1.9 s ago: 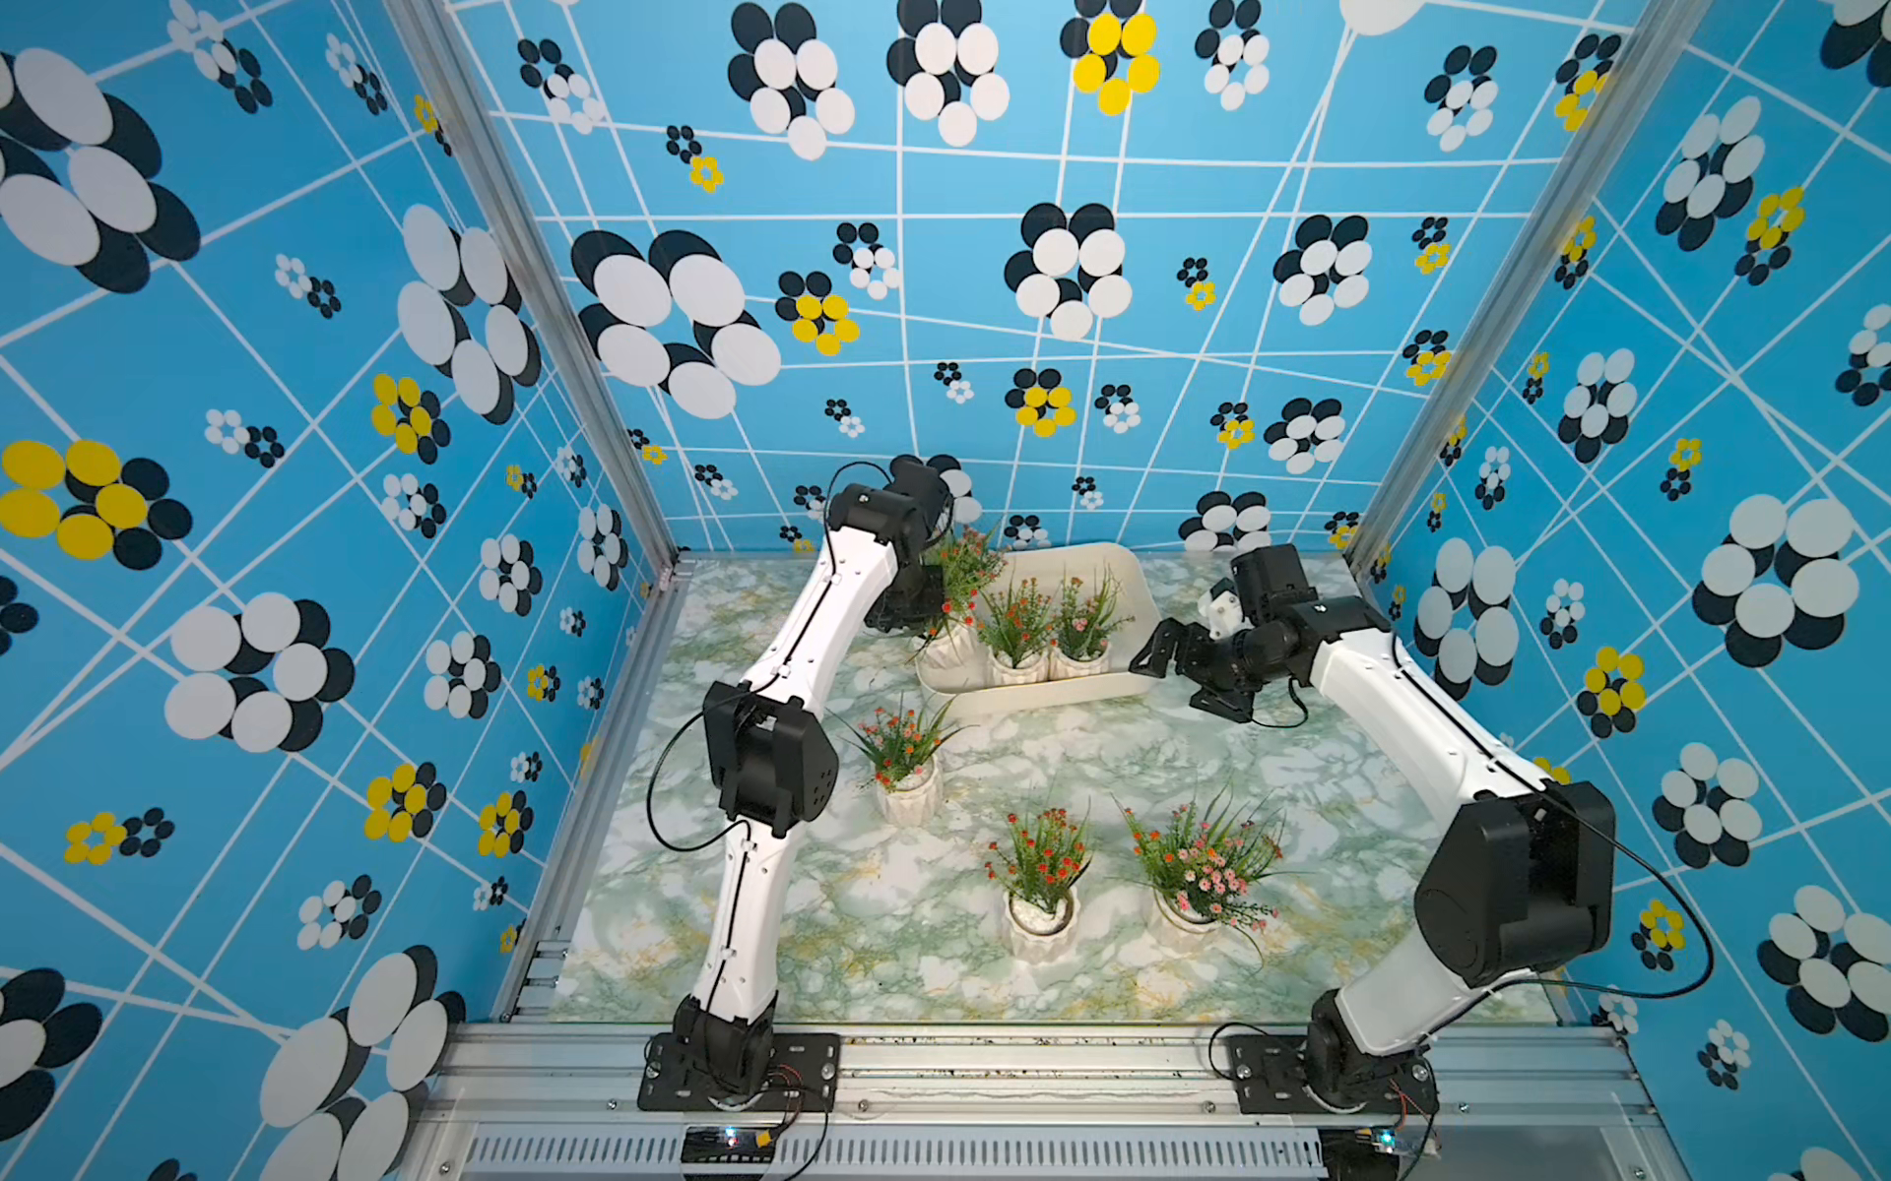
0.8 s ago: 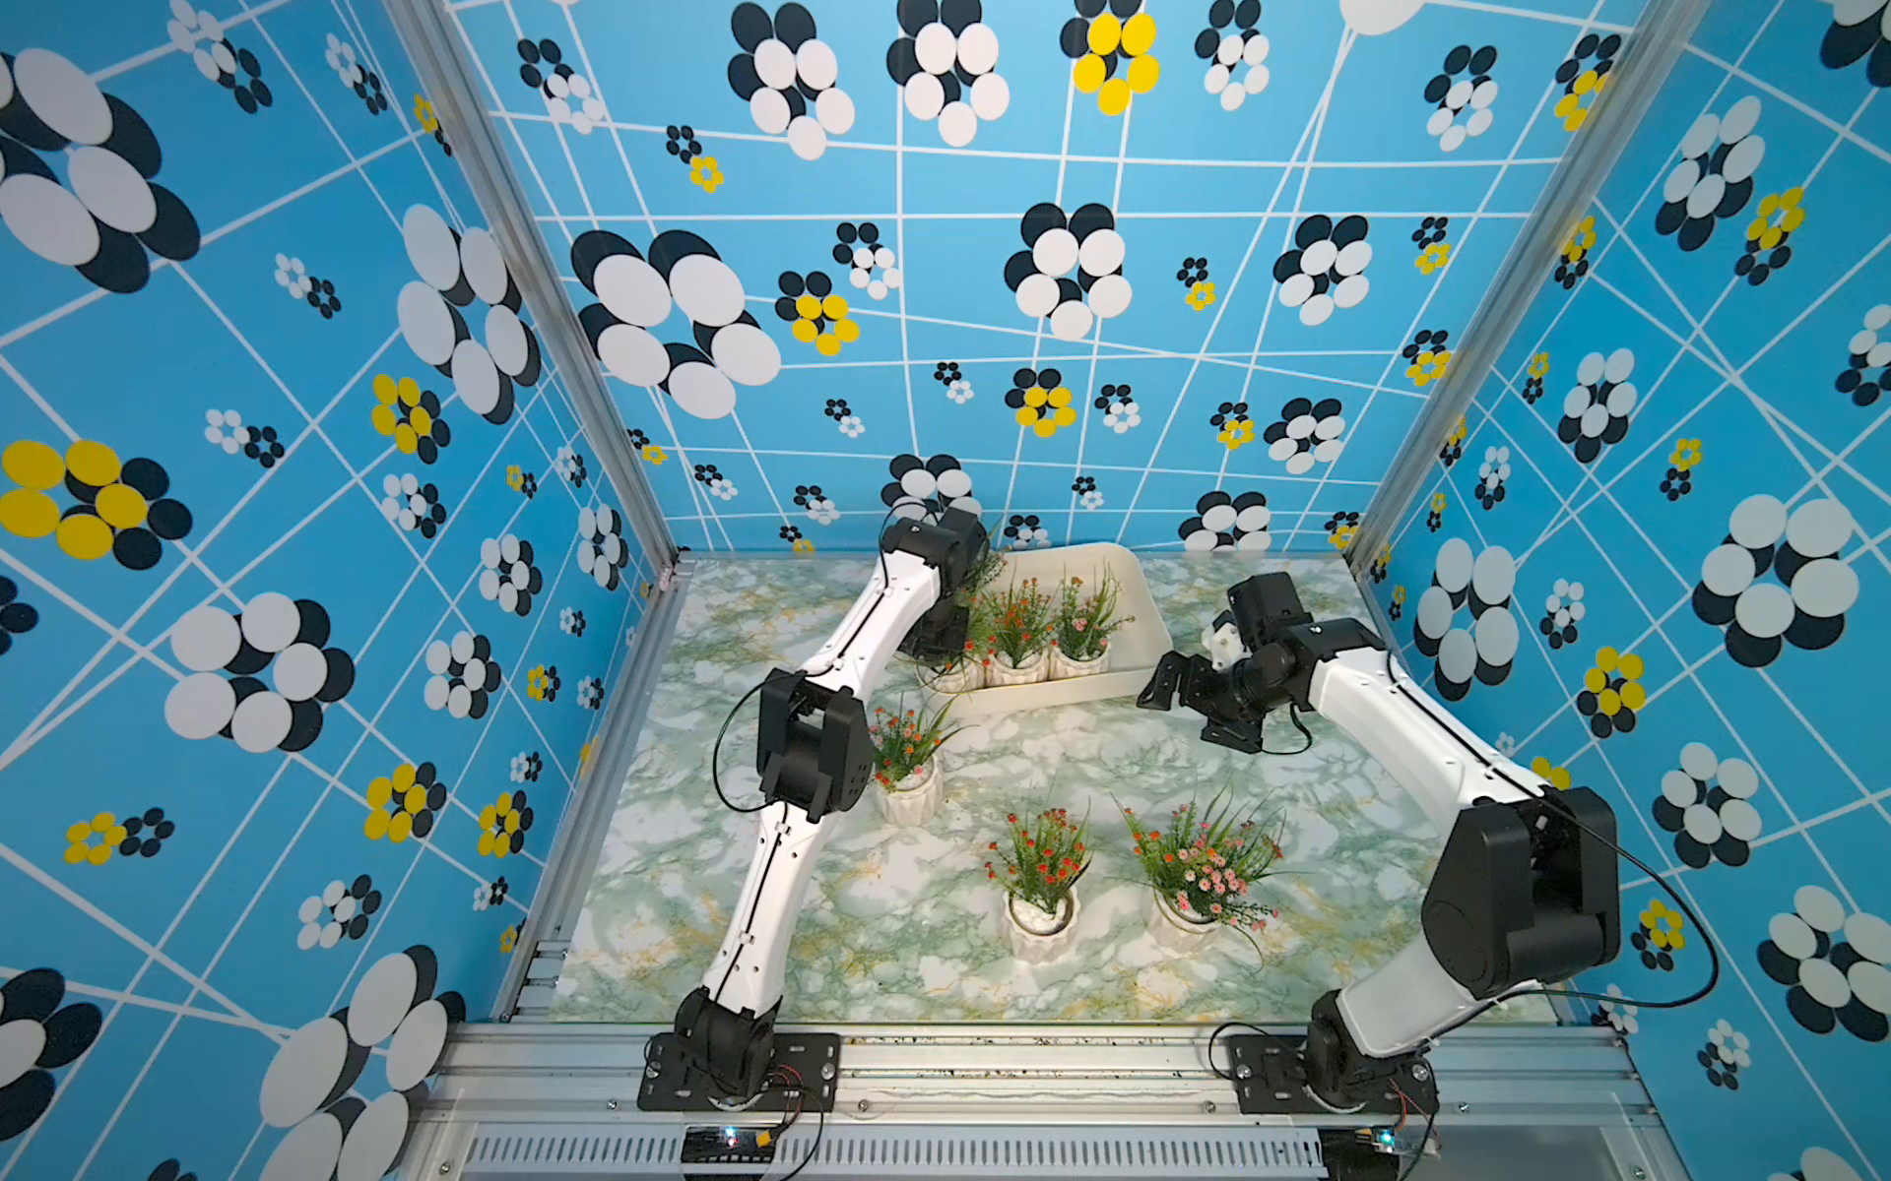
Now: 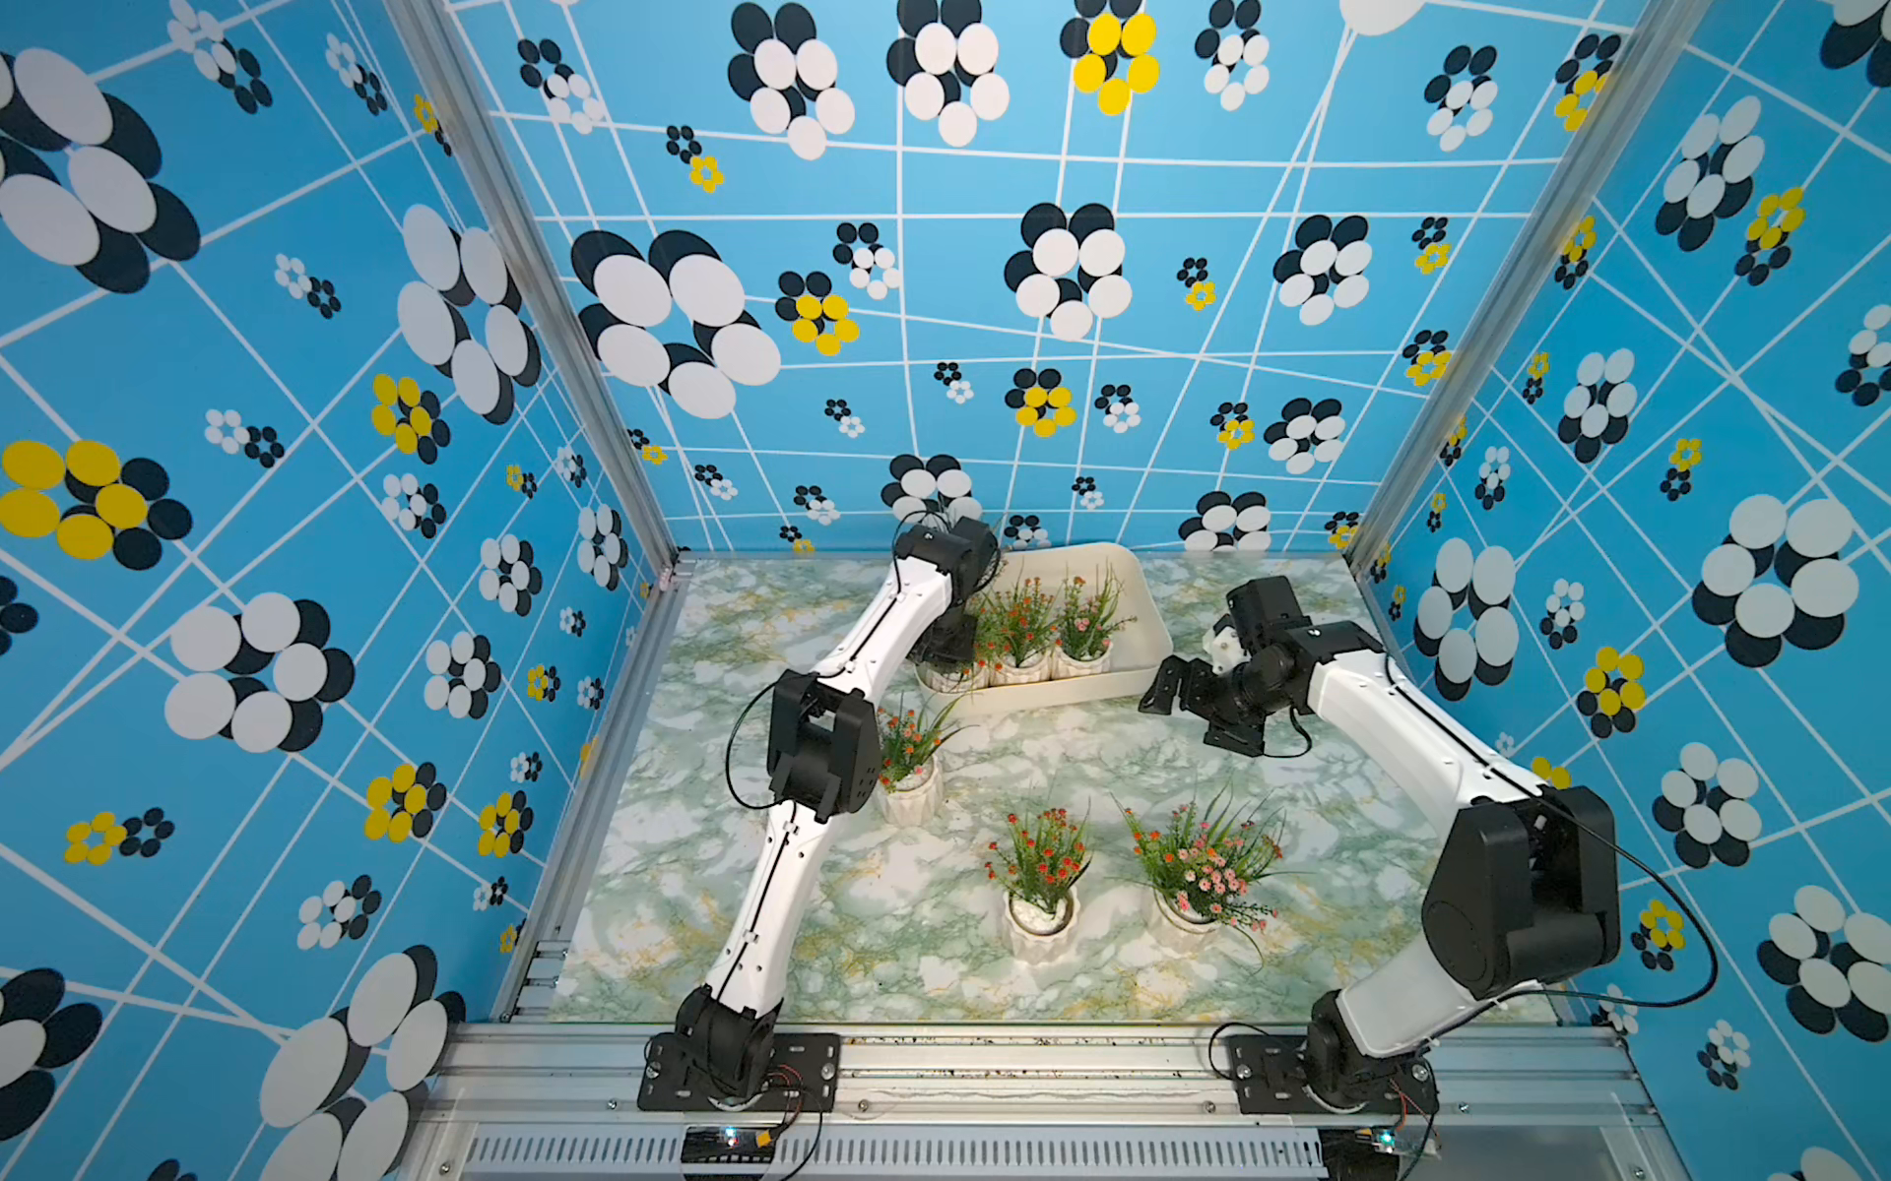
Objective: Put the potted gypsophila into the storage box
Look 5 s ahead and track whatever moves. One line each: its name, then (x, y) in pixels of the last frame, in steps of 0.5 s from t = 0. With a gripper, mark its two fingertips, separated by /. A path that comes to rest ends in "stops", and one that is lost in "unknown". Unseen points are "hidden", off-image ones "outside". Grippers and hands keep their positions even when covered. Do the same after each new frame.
potted pink-flowered gypsophila: (1200, 874) (1200, 874) (1200, 874) (1200, 874) (1200, 874) (1200, 874) (1194, 874) (1191, 872) (1189, 868) (1193, 855) (1185, 803)
robot's left gripper: (919, 656)/(936, 660) (901, 639)/(927, 644) (866, 589)/(909, 593) (826, 651)/(876, 649) (768, 745)/(820, 729) (778, 780)/(831, 764) (783, 780)/(835, 762) (783, 781)/(836, 762) (789, 779)/(840, 759) stops
robot's right gripper: (1142, 707)/(1204, 738) (1154, 708)/(1221, 733) (1191, 723)/(1268, 737) (1278, 791)/(1366, 825) (1301, 874)/(1392, 924) (1289, 907)/(1368, 959) (1240, 904)/(1309, 939) (1217, 893)/(1275, 920) (1219, 894)/(1245, 906) (1225, 889)/(1232, 892) (1229, 849)/(1236, 852)

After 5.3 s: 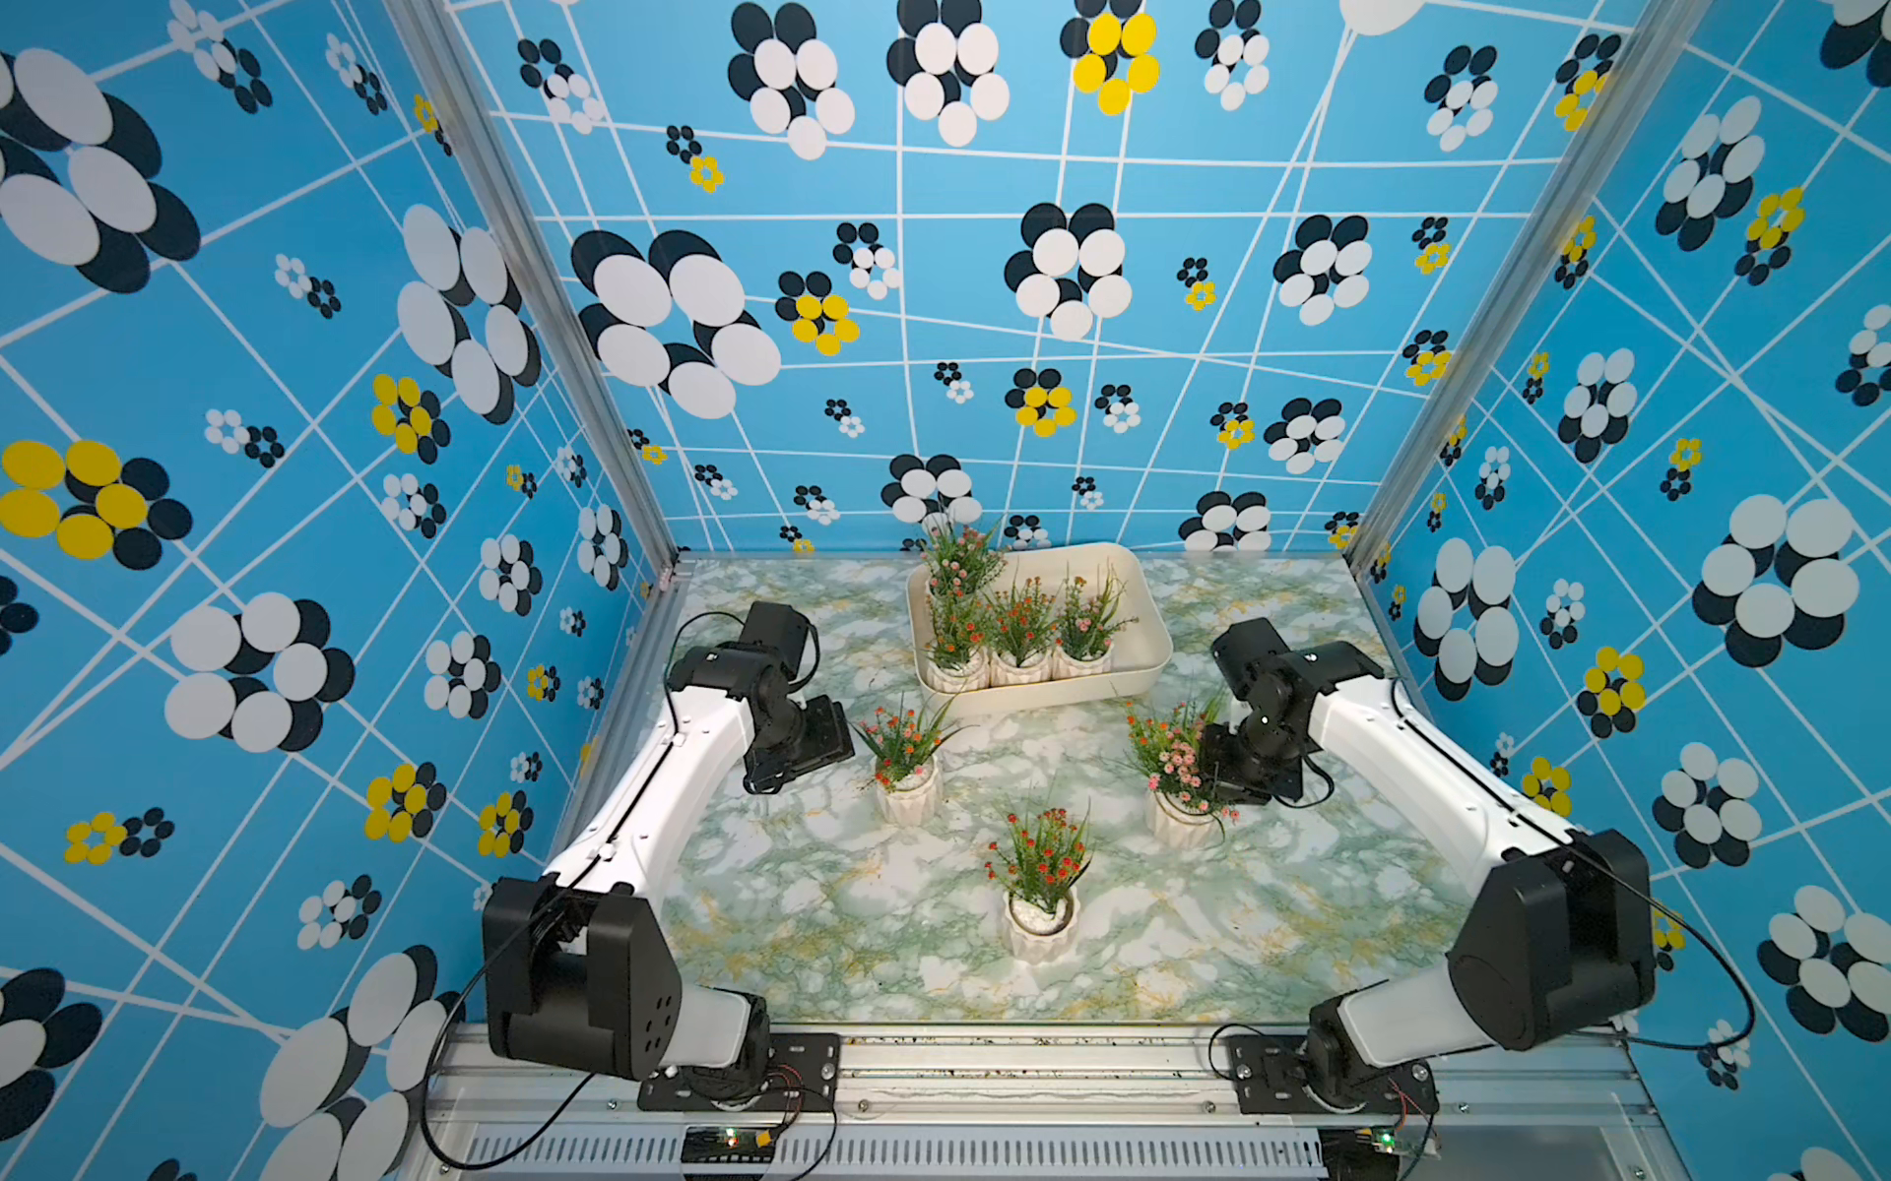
potted pink-flowered gypsophila: (1179, 768) (1167, 656) (1154, 575) (1136, 556) (1104, 551) (1068, 556) (1044, 564) (1031, 570) stops
robot's left gripper: (796, 770)/(847, 750) (787, 753)/(838, 731) (775, 734)/(825, 711) stops
robot's right gripper: (1219, 797)/(1225, 798) (1218, 669)/(1224, 671) (1188, 595)/(1194, 597) (1164, 572)/(1169, 575) (1123, 579)/(1127, 581) (1084, 578)/(1087, 580) (1059, 591)/(1062, 593) (1050, 599)/(1053, 602) (1044, 599)/(1050, 604) (1036, 593)/(1052, 605) (1047, 586)/(1069, 601)

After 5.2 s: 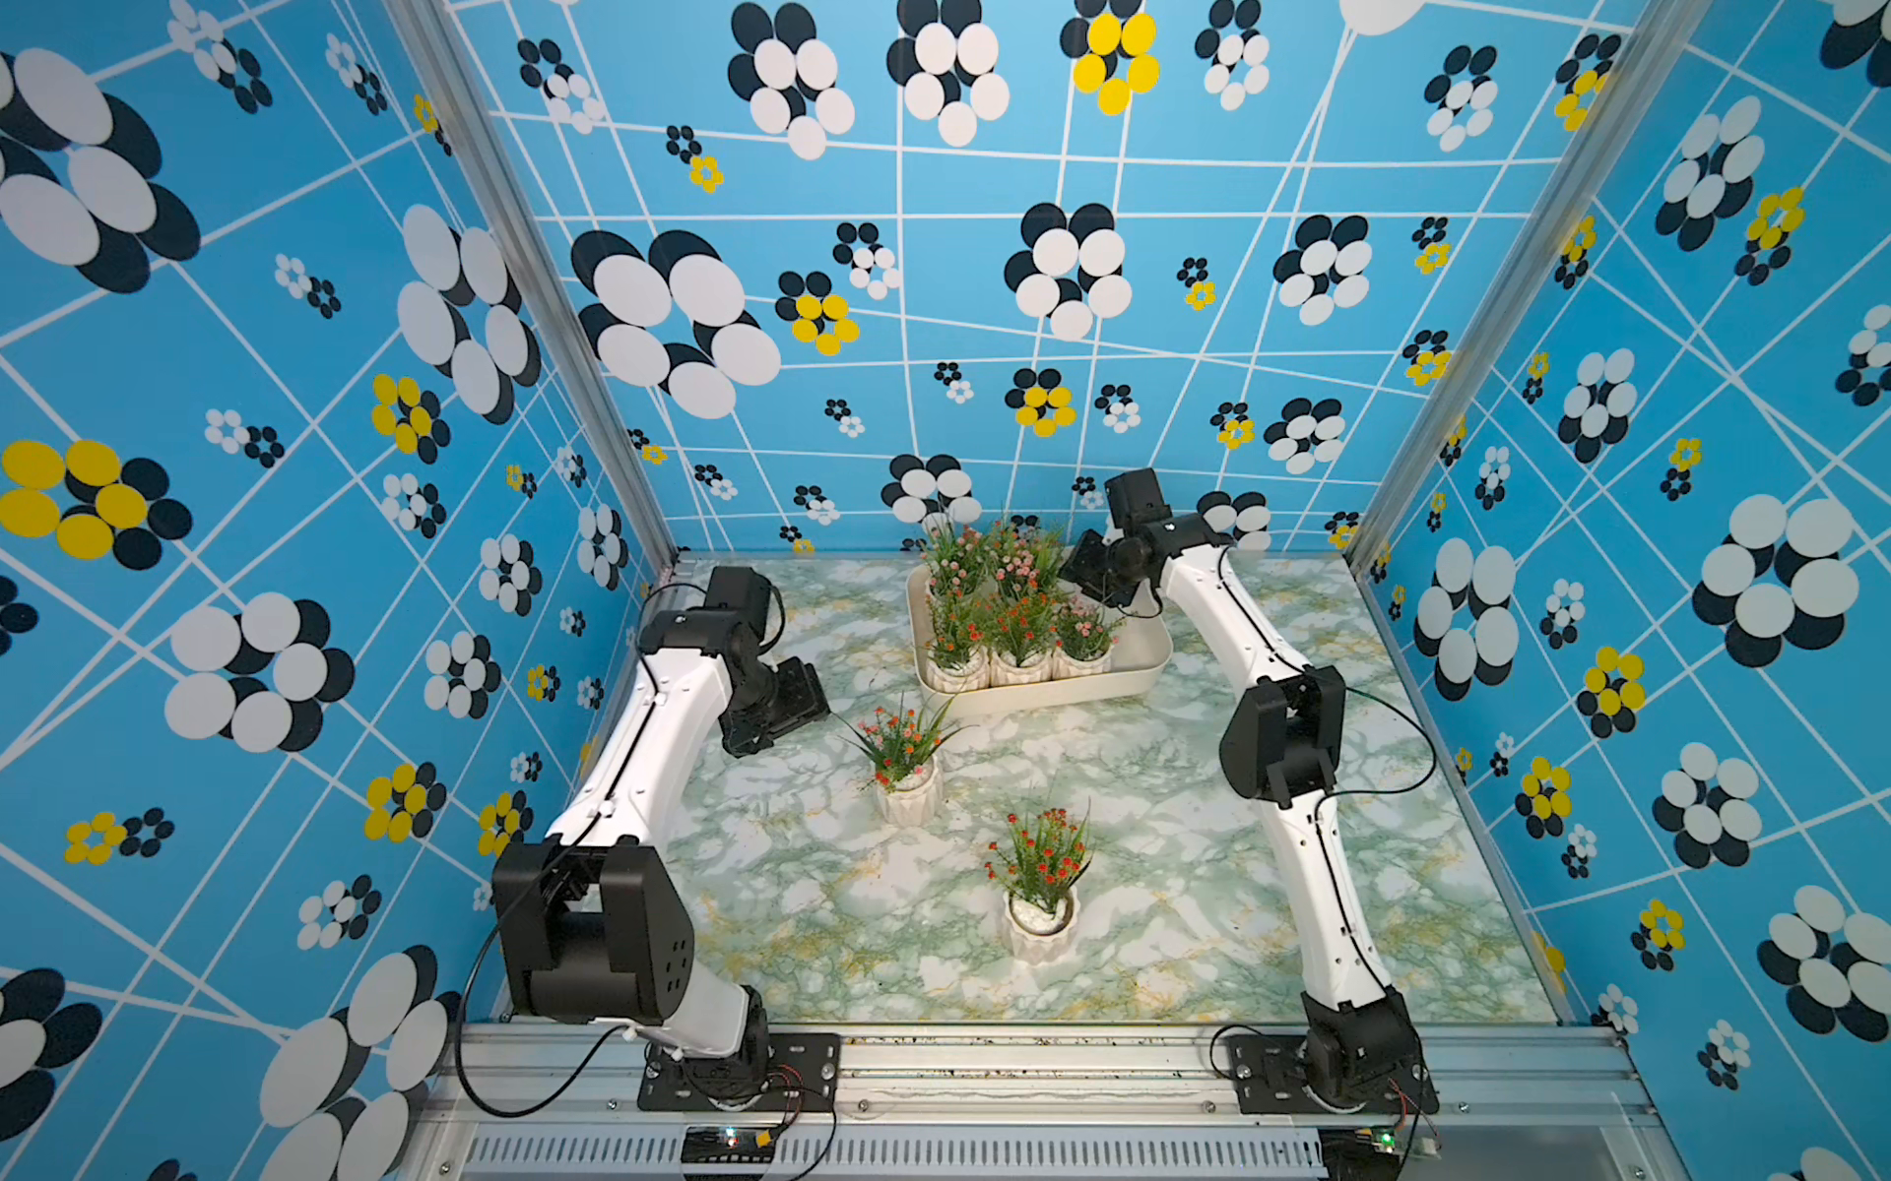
potted red-flowered gypsophila: (904, 765) (904, 765) (904, 765) (904, 765) (904, 765) (904, 765) (907, 765) (904, 765) (898, 762) (896, 742) (898, 701)
robot's left gripper: (773, 736)/(823, 712) (772, 735)/(822, 709) (772, 734)/(821, 708) (770, 738)/(820, 711) (780, 800)/(829, 769) (835, 794)/(883, 768) (847, 798)/(887, 779) (858, 785)/(879, 775) (863, 776)/(870, 773) (859, 760)/(866, 758) (861, 725)/(867, 723)
robot's right gripper: (1059, 572)/(1083, 588) (1069, 566)/(1096, 585) (1104, 539)/(1161, 570) (1144, 591)/(1213, 611) (1160, 703)/(1233, 720) (1149, 794)/(1221, 813) (1149, 804)/(1220, 824) (1151, 757)/(1220, 776) (1169, 652)/(1233, 667) (1148, 655)/(1202, 668) (1128, 651)/(1176, 657)

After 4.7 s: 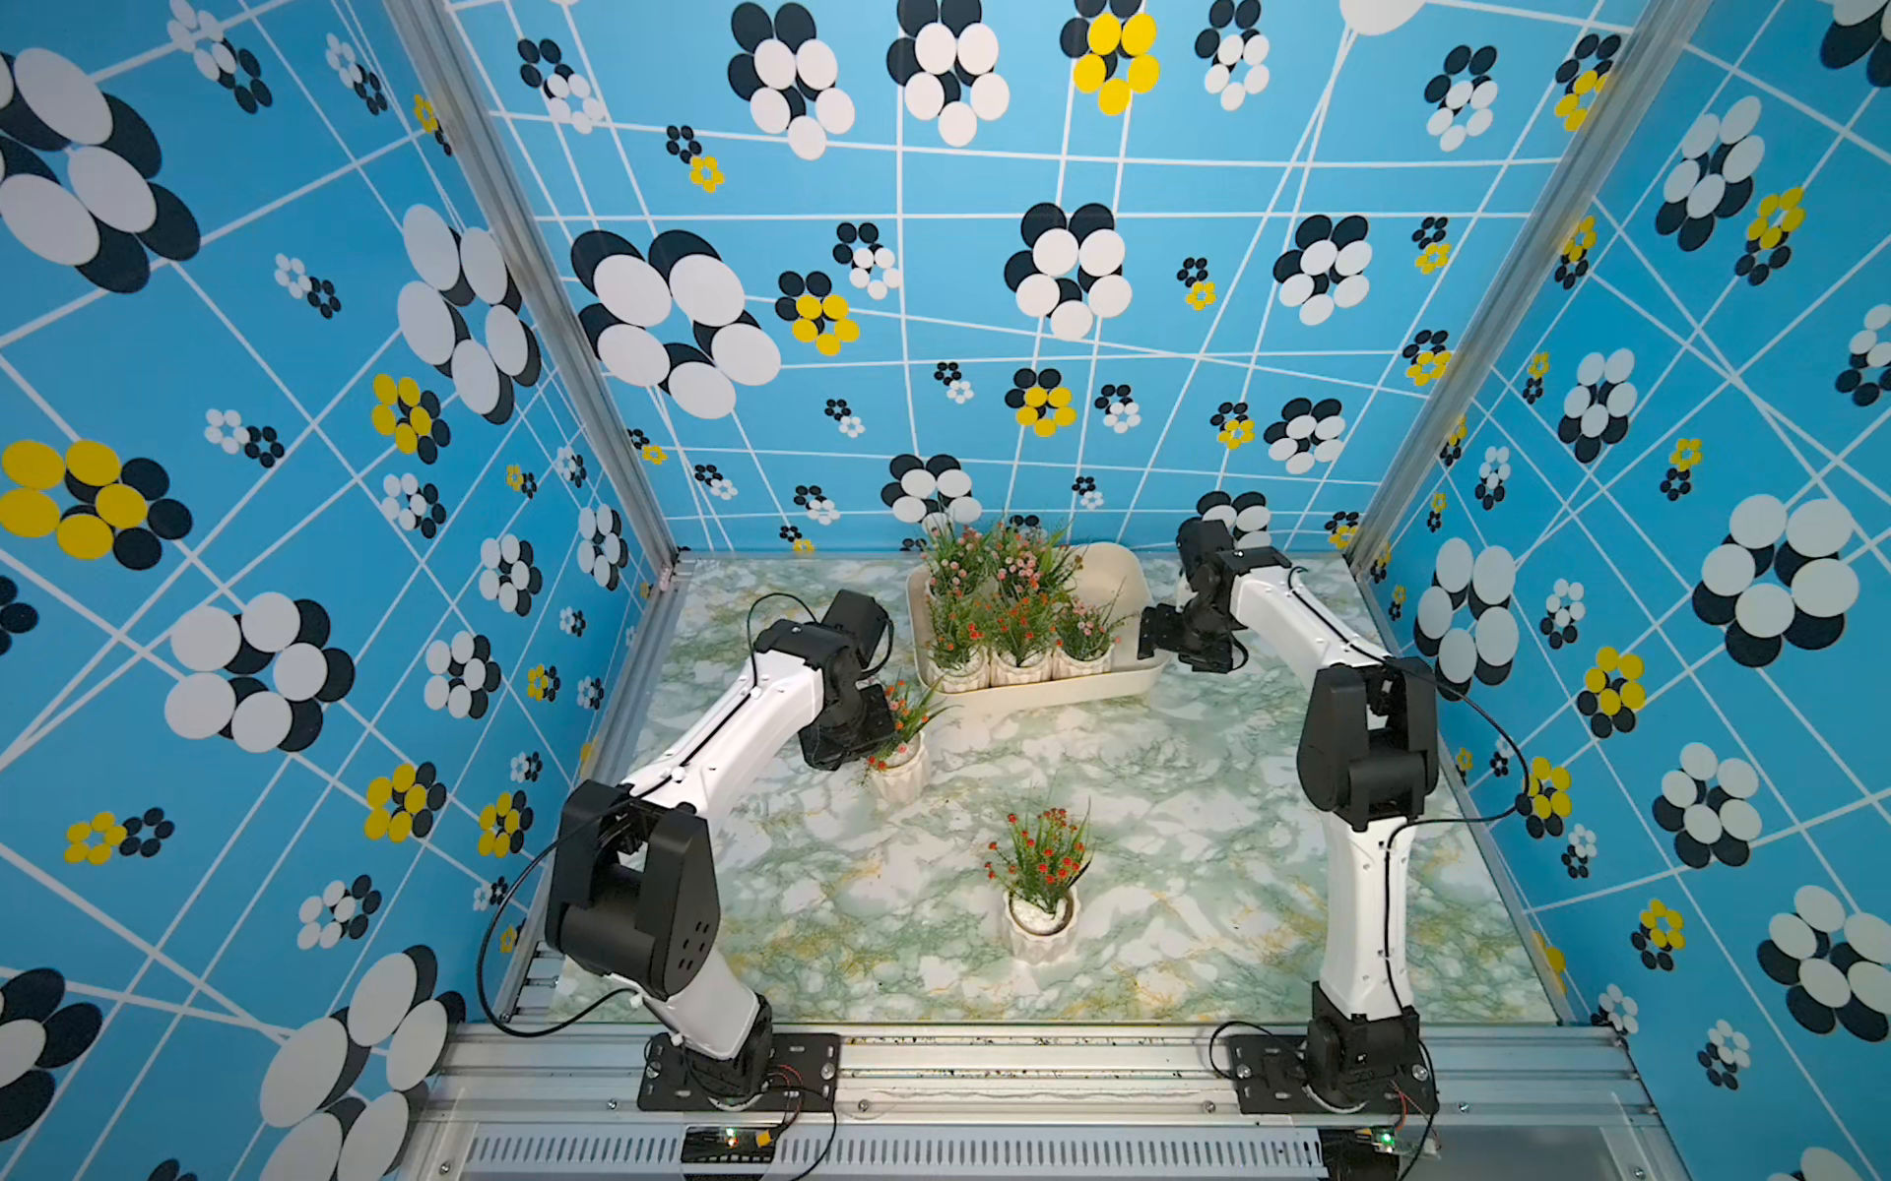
potted red-flowered gypsophila: (895, 735) (900, 684) (938, 623) (998, 589) (1040, 582) (1070, 582) (1084, 589) stops
robot's left gripper: (859, 751)/(865, 748) (863, 702)/(870, 700) (898, 630)/(905, 629) (959, 590)/(965, 589) (1000, 585)/(1006, 584) (1052, 574)/(1058, 573) (1057, 574)/(1063, 574) (1052, 590)/(1057, 590) stops
robot's right gripper: (1139, 654)/(1191, 666) (1126, 652)/(1172, 656) (1115, 669)/(1161, 668) (1103, 693)/(1150, 691) (1149, 660)/(1199, 665) (1183, 698)/(1234, 706) (1189, 698)/(1240, 708) stops

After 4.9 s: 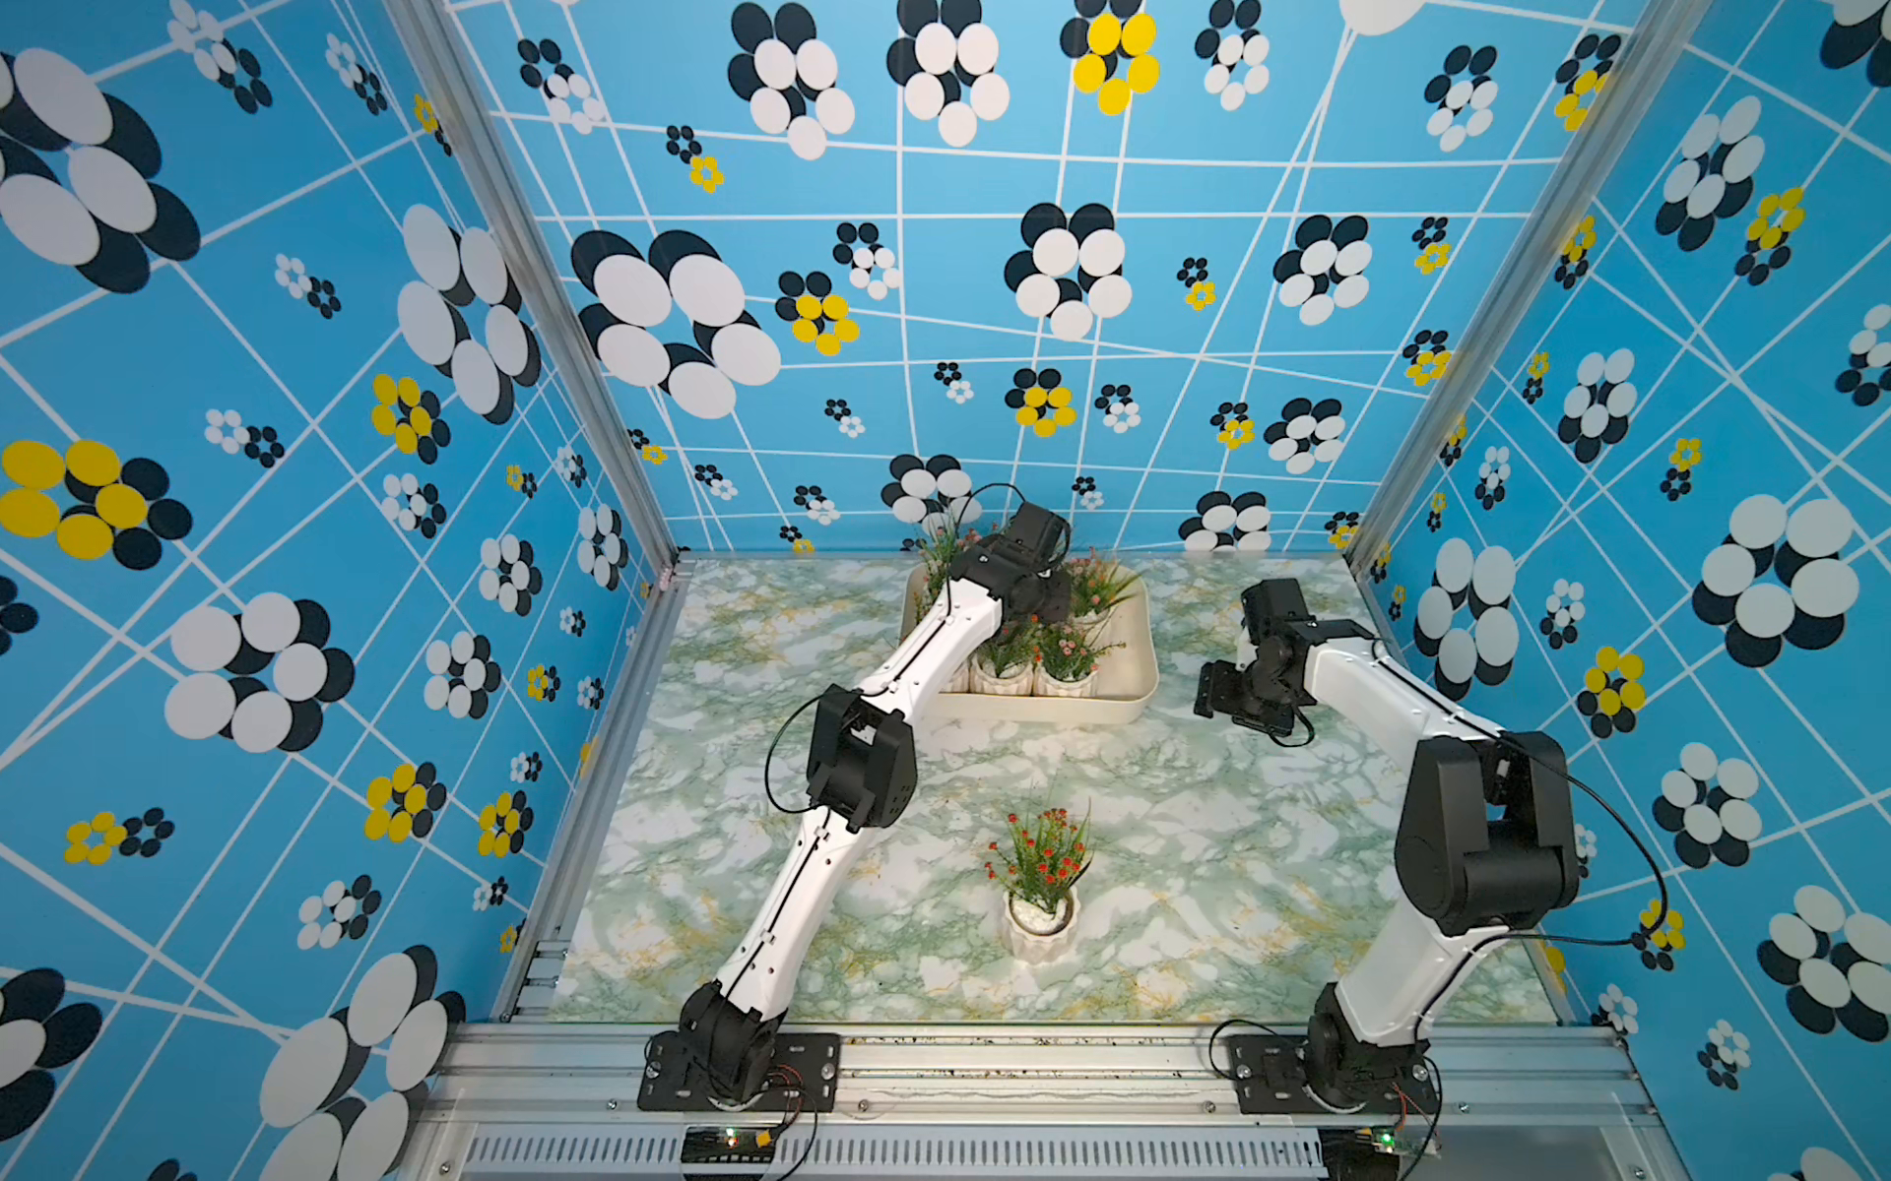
potted orange-red gypsophila: (1037, 880) (1037, 880) (1037, 880) (1037, 880) (1034, 883) (1034, 883) (1042, 880) (1057, 863) (1088, 790) (1131, 694) (1142, 631)
robot's left gripper: (1041, 594)/(1054, 595) (1035, 592)/(1053, 593) (985, 528)/(1036, 530) (854, 647)/(930, 638) (816, 725)/(890, 708) (813, 745)/(886, 726) (820, 746)/(890, 725) (831, 745)/(898, 724) (818, 741)/(886, 717) (815, 725)/(881, 699) (816, 715)/(881, 688)
robot's right gripper: (1197, 708)/(1246, 722) (1191, 708)/(1241, 723) (1142, 745)/(1195, 751) (1097, 868)/(1152, 863) (1061, 909)/(1111, 904) (1061, 904)/(1084, 902) (1076, 895)/(1083, 894) (1090, 877)/(1096, 876) (1124, 808)/(1130, 808) (1177, 690)/(1184, 690) (1180, 641)/(1186, 641)

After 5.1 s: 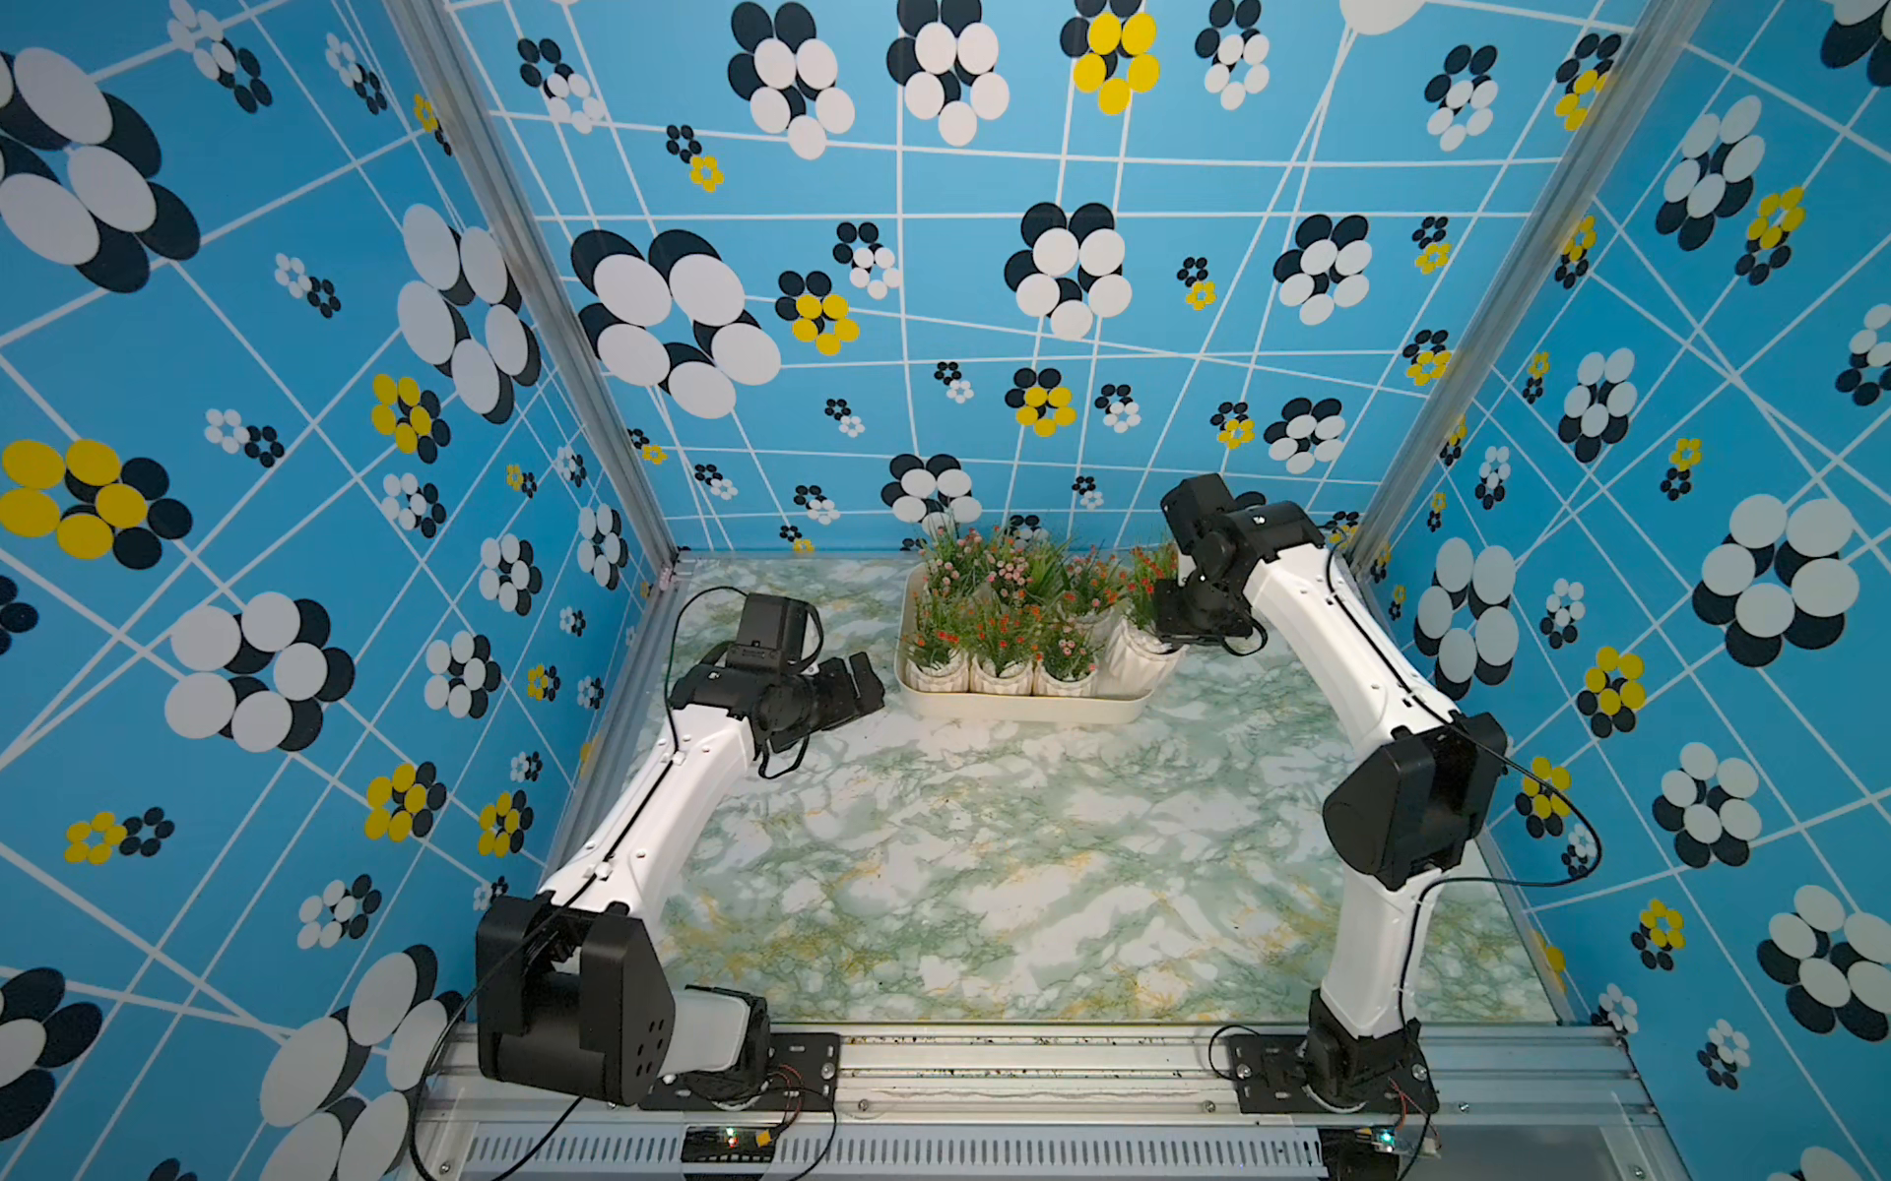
potted orange-red gypsophila: (1143, 623) (1138, 611) (1135, 611) (1129, 608) (1129, 608) (1129, 608) (1123, 601) (1111, 586) (1112, 592) stops
robot's right gripper: (1180, 637)/(1186, 637) (1169, 628)/(1174, 628) (1164, 628)/(1170, 628) (1160, 626)/(1166, 626) (1158, 625)/(1164, 625) (1158, 624)/(1164, 624) (1152, 612)/(1158, 613) (1142, 602)/(1147, 603) (1145, 604)/(1151, 605) (1150, 612)/(1155, 612) (1157, 627)/(1162, 627)

